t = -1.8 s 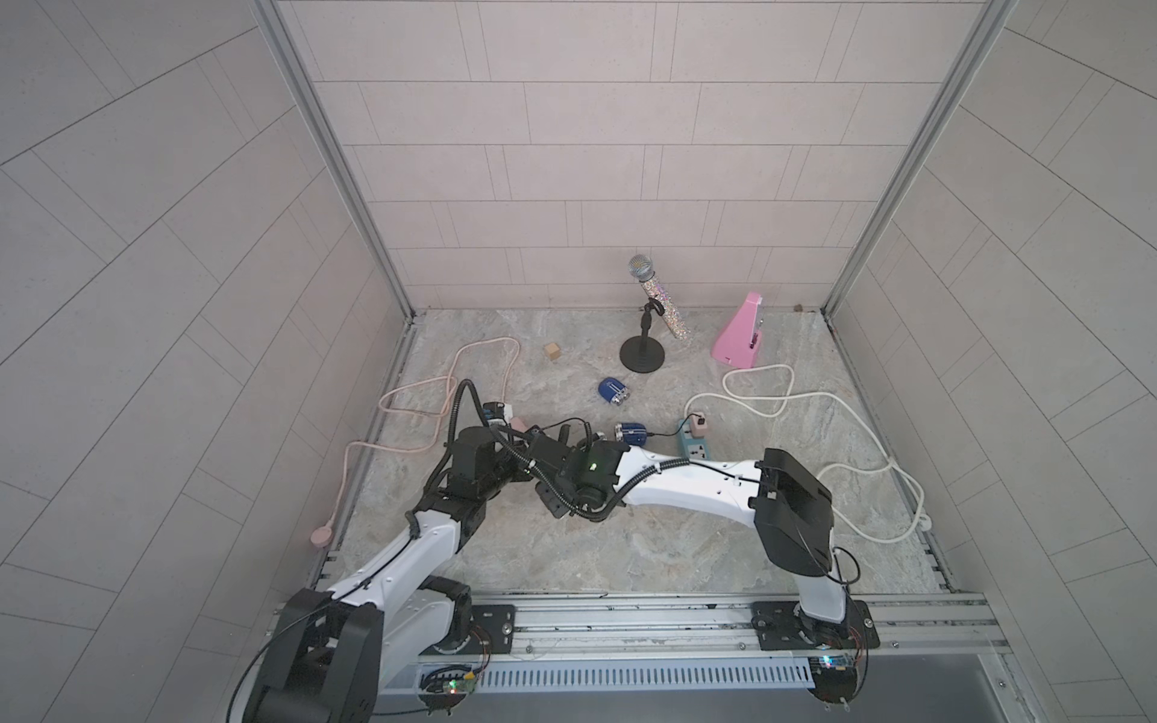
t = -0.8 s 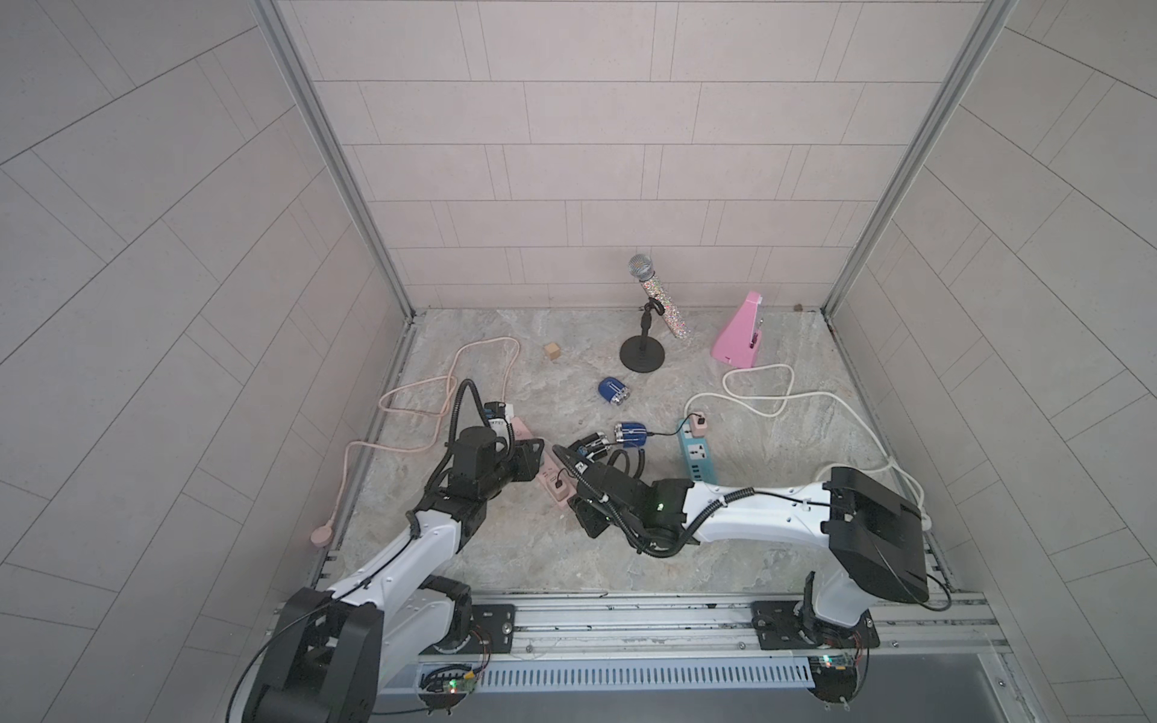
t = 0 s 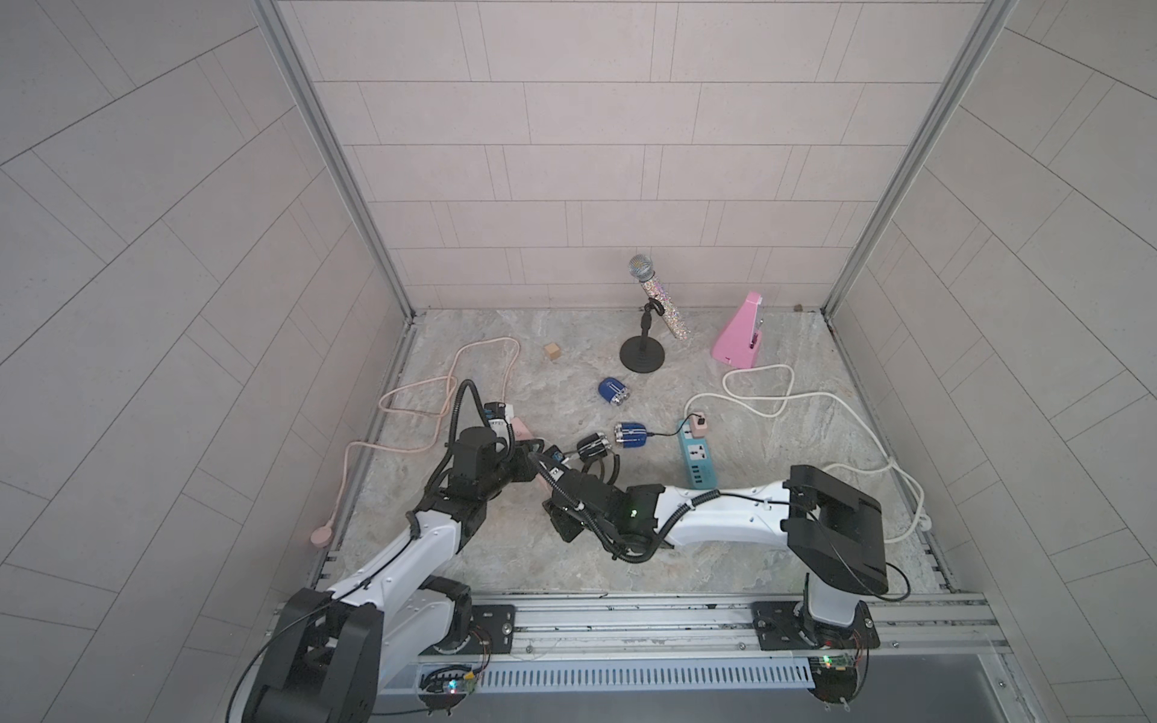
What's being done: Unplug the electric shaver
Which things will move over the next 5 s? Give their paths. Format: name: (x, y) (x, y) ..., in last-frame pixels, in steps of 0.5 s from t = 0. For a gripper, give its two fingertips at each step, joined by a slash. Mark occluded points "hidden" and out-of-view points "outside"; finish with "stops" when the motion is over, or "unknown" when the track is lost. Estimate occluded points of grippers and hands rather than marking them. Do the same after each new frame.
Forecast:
left gripper: (539, 441)/(544, 454) (539, 441)/(544, 454) (539, 441)/(544, 454) (539, 441)/(544, 454) (539, 441)/(544, 454) (539, 441)/(544, 454) (540, 441)/(545, 454) (541, 441)/(547, 454) (545, 443)/(550, 456) (547, 451)/(553, 465) (550, 461)/(555, 477)

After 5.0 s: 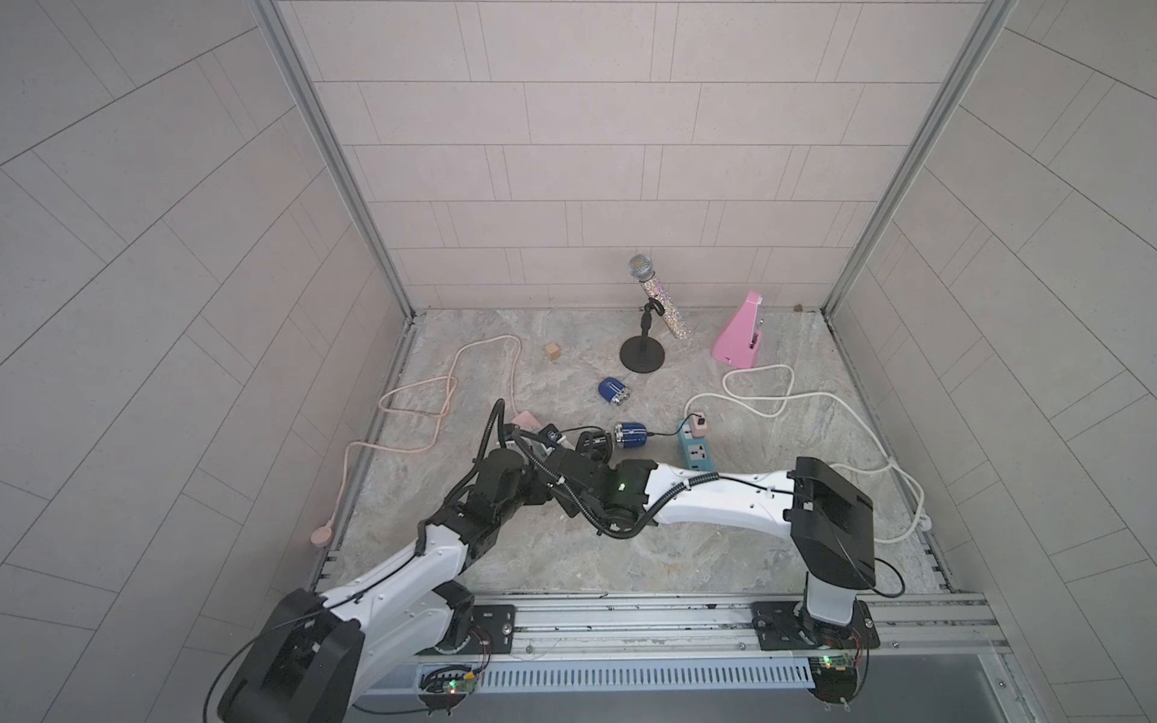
pink power strip: (550, 457) (552, 459) (553, 459) (553, 459) (553, 459) (553, 459) (553, 459) (553, 459) (546, 454) (536, 442) (528, 435)
teal power adapter: hidden hidden hidden hidden (546, 450) (546, 450) (551, 446) (555, 443) (553, 436) (547, 425) (542, 420)
brownish-pink power adapter: hidden hidden hidden hidden hidden hidden hidden (580, 466) (576, 461) (571, 452) (567, 447)
left gripper: (550, 461)/(555, 477) (536, 462)/(543, 482) (533, 465)/(541, 485) (533, 466)/(540, 486) (533, 467)/(539, 486) (533, 468)/(539, 486) (539, 470)/(542, 485) (545, 471)/(545, 485) (548, 468)/(549, 478) (545, 458)/(550, 465) (542, 449)/(547, 455)
right gripper: (569, 513)/(555, 490) (576, 523)/(561, 497) (573, 524)/(559, 498) (572, 521)/(559, 495) (571, 516)/(559, 491) (571, 515)/(559, 490) (574, 502)/(565, 483) (577, 490)/(571, 476) (574, 480)/(568, 469) (567, 471)/(562, 461) (563, 465)/(558, 456)

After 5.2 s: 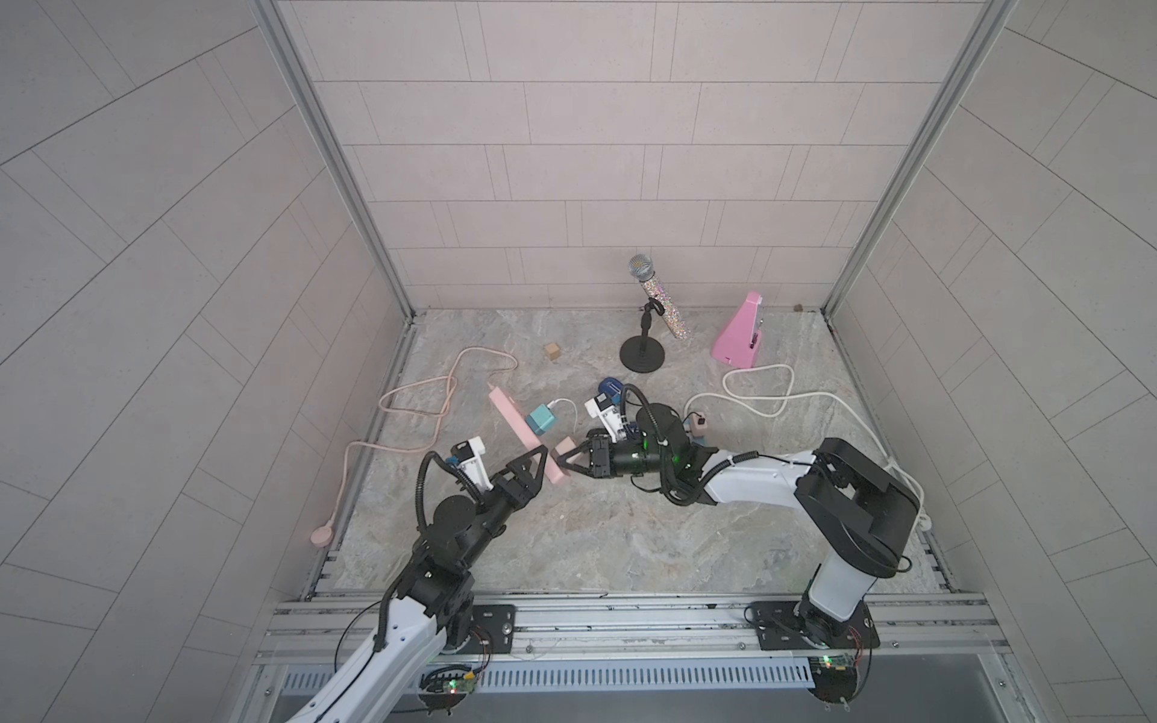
brownish-pink power adapter: (566, 446) (562, 446) (559, 452) (561, 454) (571, 443) (594, 415) (616, 392) (615, 392) (604, 383) (597, 376) (591, 379)
right gripper: (562, 465)/(557, 455) (557, 466)/(553, 457) (553, 470)/(550, 461) (555, 472)/(551, 463) (567, 461)/(561, 452) (591, 431)/(585, 422) (613, 407)/(607, 398) (607, 405)/(602, 396) (600, 396)/(595, 387) (594, 389)/(589, 380) (590, 388)/(585, 380)

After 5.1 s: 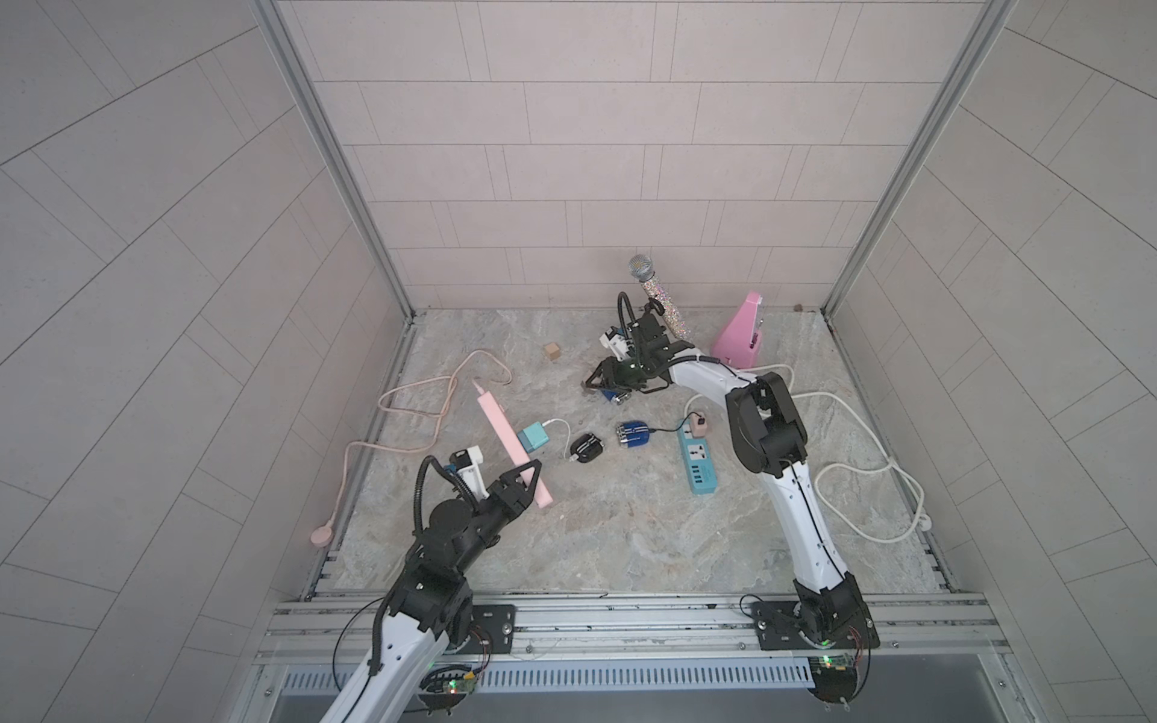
right gripper: (589, 389)/(584, 381) (593, 393)/(584, 385) (594, 415)/(584, 406) (595, 455)/(580, 446) (595, 458)/(580, 449) (586, 471)/(572, 462) (572, 484)/(559, 475) (556, 495)/(546, 486) (542, 502)/(534, 493) (544, 498)/(536, 490) (547, 490)/(538, 482)

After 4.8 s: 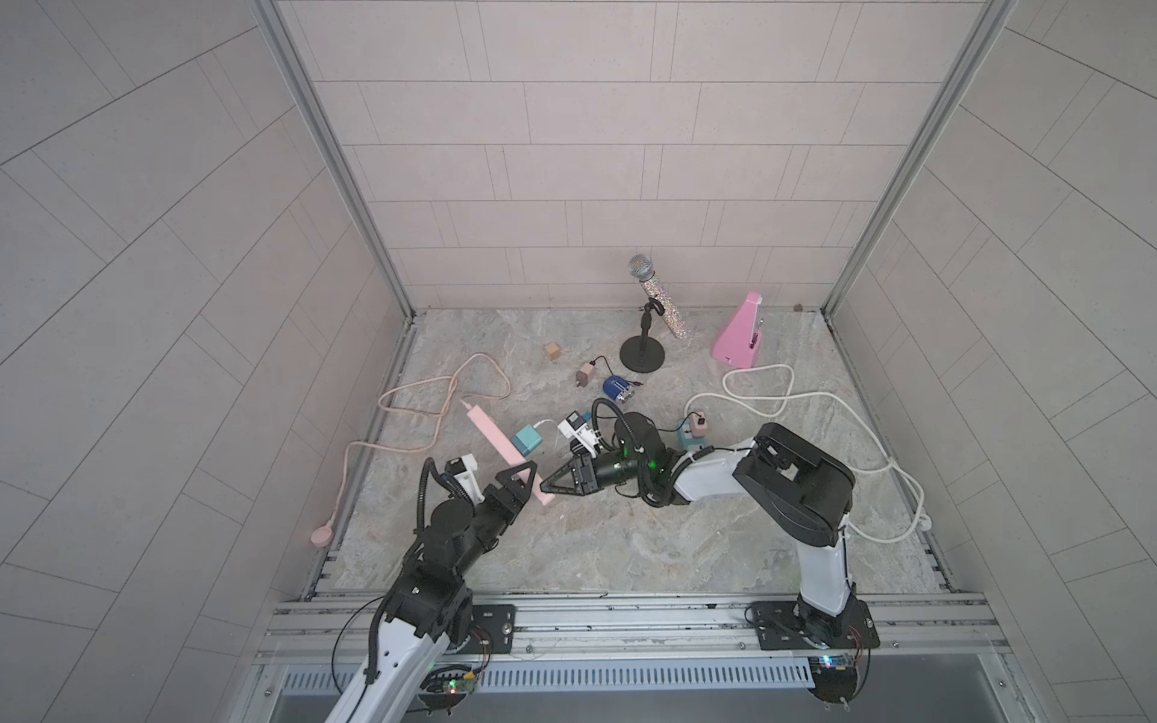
pink power strip: (510, 455) (512, 445) (525, 463) (513, 478) stops
teal power adapter: (526, 439) (519, 429) (527, 450) (508, 469) stops
right gripper: (546, 493)/(539, 486) (548, 483)/(537, 473) (560, 506)/(545, 487) (544, 528)/(527, 508) (562, 486)/(545, 470) (577, 461)/(559, 450) (583, 465)/(560, 461) (584, 472)/(561, 471) (589, 470)/(568, 470) (595, 470)/(575, 470) (597, 471)/(577, 471)

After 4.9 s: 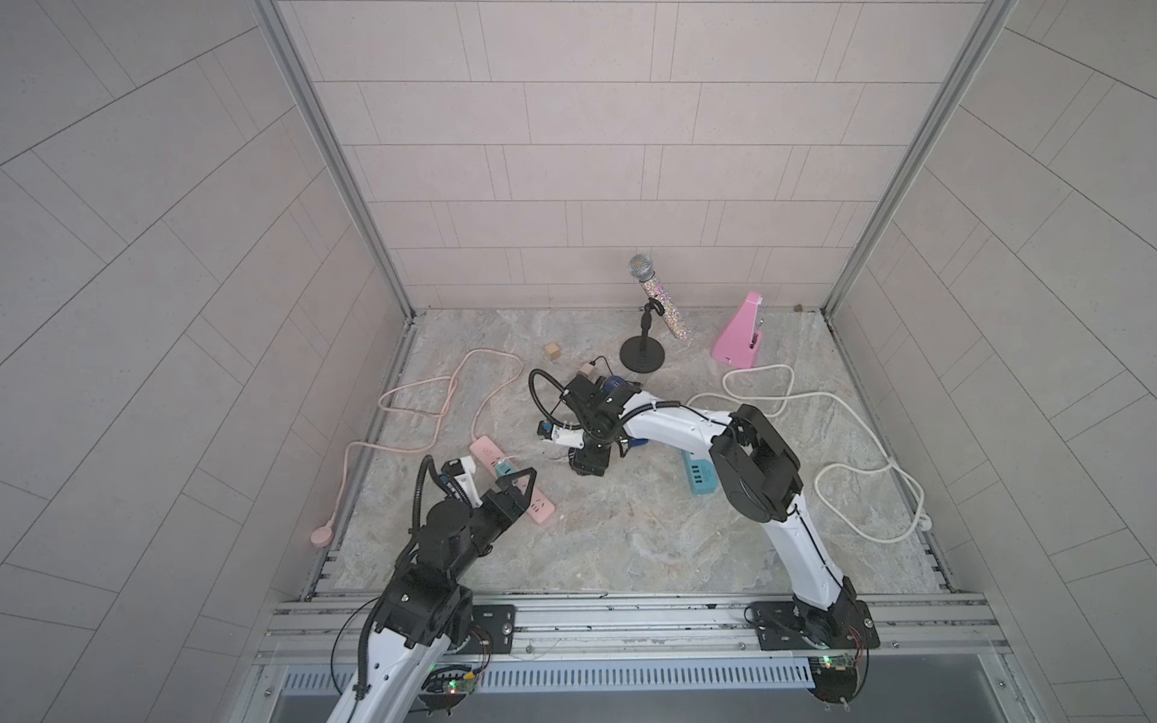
black electric shaver: (588, 461) (593, 454) (578, 466) (574, 475) (571, 482) stops
right gripper: (597, 472)/(577, 472) (602, 466)/(582, 463) (589, 481)/(568, 474) (584, 490)/(562, 483) (580, 496)/(558, 489) stops

